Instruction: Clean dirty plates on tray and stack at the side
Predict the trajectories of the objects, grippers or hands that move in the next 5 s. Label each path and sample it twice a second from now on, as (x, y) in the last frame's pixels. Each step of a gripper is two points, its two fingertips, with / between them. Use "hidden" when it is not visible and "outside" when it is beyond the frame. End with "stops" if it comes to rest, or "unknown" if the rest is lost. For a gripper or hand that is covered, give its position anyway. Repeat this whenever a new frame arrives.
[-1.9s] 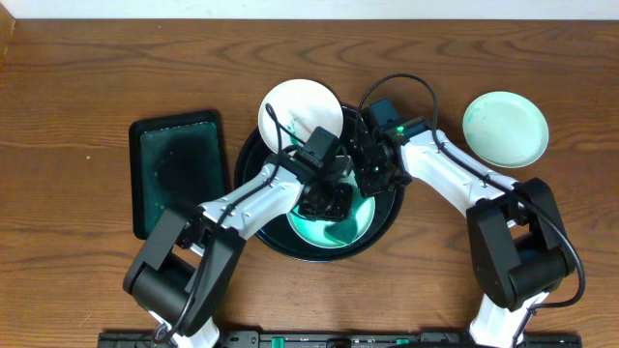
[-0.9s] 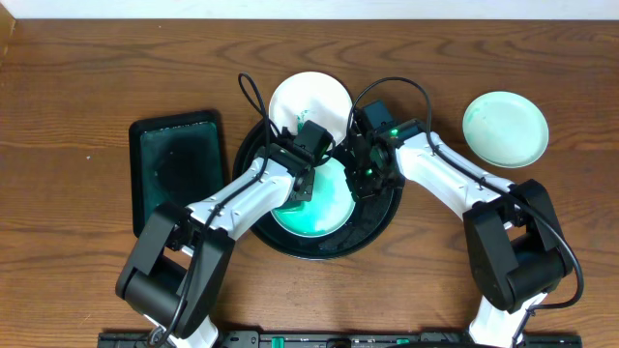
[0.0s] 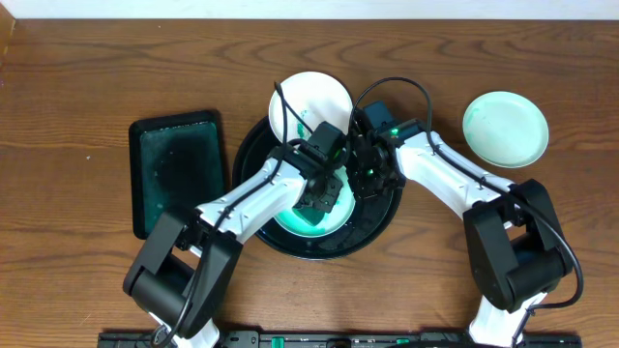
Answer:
mint green plate: (313, 197) (312, 196) (311, 195) (309, 195) (310, 193) (319, 187) (324, 190) (326, 200) (320, 201) (315, 200) (322, 197)
green sponge: (311, 211) (300, 203) (289, 194) (282, 190) (274, 189) (254, 185) (246, 184) stops
robot's left gripper: (322, 195)/(323, 196) (310, 168)/(311, 169) (286, 169)/(287, 169) (283, 170)/(285, 170) (283, 170)/(285, 170) (259, 163)/(261, 163) (245, 163)/(247, 163) stops
robot's right gripper: (359, 194)/(359, 194) (357, 193)/(365, 191) (341, 186)/(357, 181) (341, 183)/(343, 183) (344, 180)/(344, 180) (355, 160)/(355, 160) (366, 171)/(366, 171) (372, 200)/(373, 200) (349, 201)/(369, 199) (354, 188)/(354, 188) (368, 167)/(368, 167)

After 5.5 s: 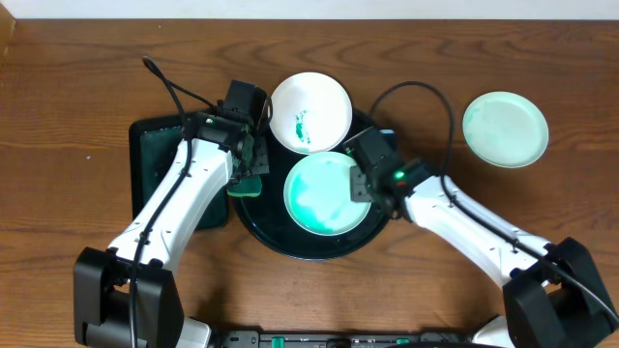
mint green plate: (328, 193) (328, 193) (316, 187) (312, 181) (320, 164) (342, 149) (343, 134) (344, 132) (345, 135) (357, 135) (410, 125)
white plate: (310, 113) (309, 113) (310, 107) (316, 100) stops
robot's right gripper: (359, 180)/(384, 180) (356, 173)/(374, 178) (353, 172)/(355, 173) (347, 177)/(347, 177) (358, 150)/(358, 150) (389, 130)/(389, 130) (386, 114)/(386, 114) (372, 112)/(372, 112) (379, 115)/(379, 115) (360, 132)/(360, 132) (382, 144)/(382, 144)

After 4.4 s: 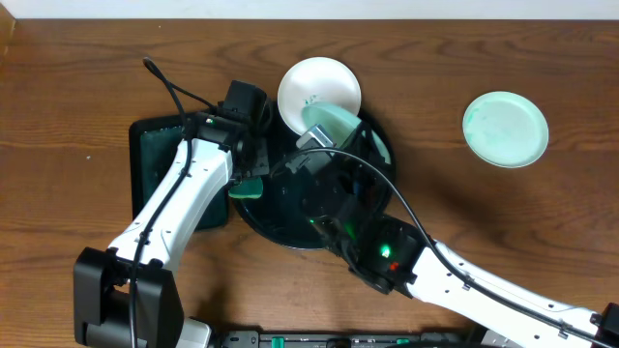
mint green plate: (346, 136) (400, 127) (453, 118) (507, 109) (511, 133) (512, 135) (512, 135) (512, 135) (509, 132) (505, 129) (505, 129)
robot's right gripper: (363, 127)/(363, 127) (370, 148)/(370, 148) (442, 120)/(442, 120) (549, 138)/(549, 138) (545, 158)/(545, 158) (540, 146)/(553, 162) (517, 96)/(540, 104) (509, 132)/(509, 132) (498, 148)/(499, 149) (454, 108)/(478, 112) (367, 94)/(395, 84)

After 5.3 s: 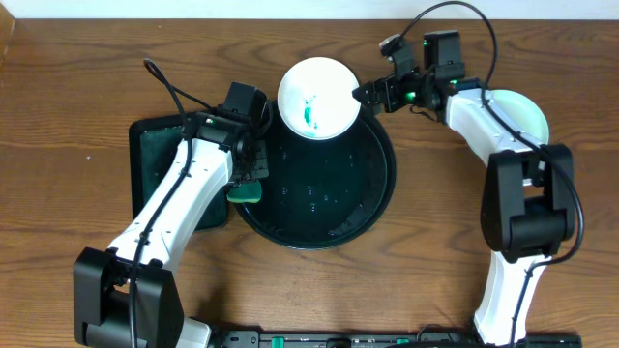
white plate: (319, 98) (312, 103) (308, 114) (310, 124) (311, 126) (311, 126) (308, 127) (305, 143) (309, 166) (301, 183) (304, 186)
green sponge: (245, 190) (244, 193) (244, 193) (244, 193) (244, 193) (244, 193) (244, 193) (249, 192) (258, 190) (281, 191) (295, 198)
robot's left gripper: (245, 169)/(247, 169) (244, 172)/(246, 172) (244, 173)/(246, 173) (244, 173)/(246, 173) (244, 173)/(246, 173) (244, 173)/(246, 173) (244, 173)/(246, 173) (244, 173)/(246, 173) (254, 173)/(255, 173) (290, 180)/(292, 180) (292, 186)/(294, 186)
robot's right gripper: (352, 93)/(377, 81) (331, 102)/(351, 94) (341, 98)/(341, 98) (352, 111)/(352, 111) (337, 147)/(357, 140) (334, 131)/(358, 123) (334, 123)/(347, 120) (343, 122)/(343, 122) (356, 156)/(356, 156) (332, 170)/(332, 170) (339, 166)/(339, 166)

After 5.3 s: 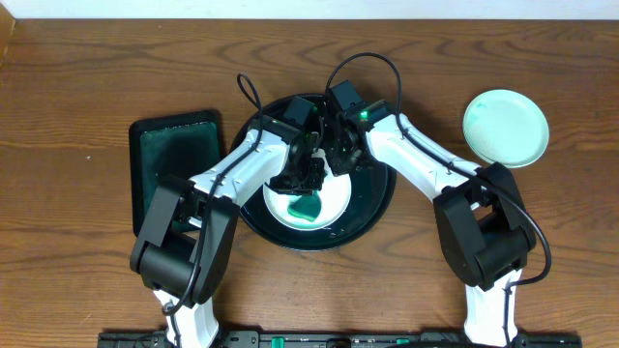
white plate: (307, 188) (307, 188) (307, 188) (299, 186) (293, 185) stops
green sponge: (305, 203) (305, 203) (314, 201) (288, 201) (275, 197) (273, 197) (272, 198) (266, 194) (215, 173) (187, 182) (181, 186)
robot's left gripper: (313, 191)/(314, 191) (310, 190)/(312, 189) (317, 188)/(319, 188) (288, 189)/(290, 189) (269, 183)/(271, 183) (316, 193)/(318, 193) (287, 189)/(289, 189) (259, 181)/(261, 180) (201, 153)/(203, 152) (167, 166)/(169, 165) (169, 168)/(171, 166)
robot's right gripper: (341, 164)/(343, 164) (328, 172)/(341, 168) (336, 166)/(336, 166) (330, 167)/(330, 167) (327, 169)/(327, 169) (329, 170)/(329, 170) (329, 170)/(329, 170) (328, 169)/(328, 169) (328, 168)/(328, 168) (336, 153)/(336, 153) (311, 171)/(337, 159)

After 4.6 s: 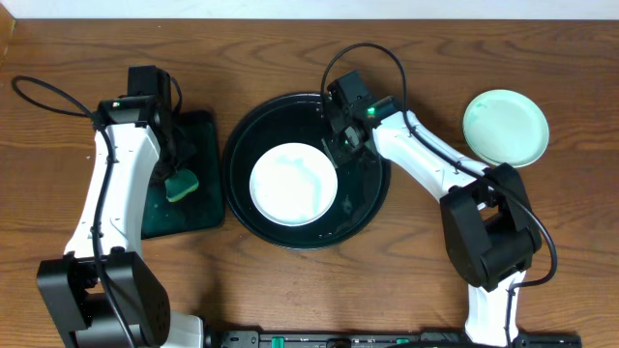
white plate: (293, 185) (293, 185) (293, 185) (293, 185) (294, 185) (294, 185) (288, 186) (287, 179) (307, 157) (323, 143) (333, 141)
green sponge: (181, 184) (181, 187) (181, 189) (183, 192) (185, 195) stops
robot's left gripper: (168, 166)/(170, 165) (169, 169)/(171, 168) (169, 172)/(171, 171) (166, 175)/(175, 169) (162, 172)/(178, 162) (153, 177)/(187, 156) (158, 177)/(191, 156) stops
robot's right gripper: (336, 152)/(338, 151) (311, 171)/(332, 162) (302, 176)/(326, 169) (284, 183)/(315, 167) (299, 170)/(332, 154) (314, 163)/(344, 151) (313, 166)/(315, 165) (313, 164)/(313, 164) (345, 129)/(345, 129) (360, 106)/(360, 106) (354, 116)/(382, 101)

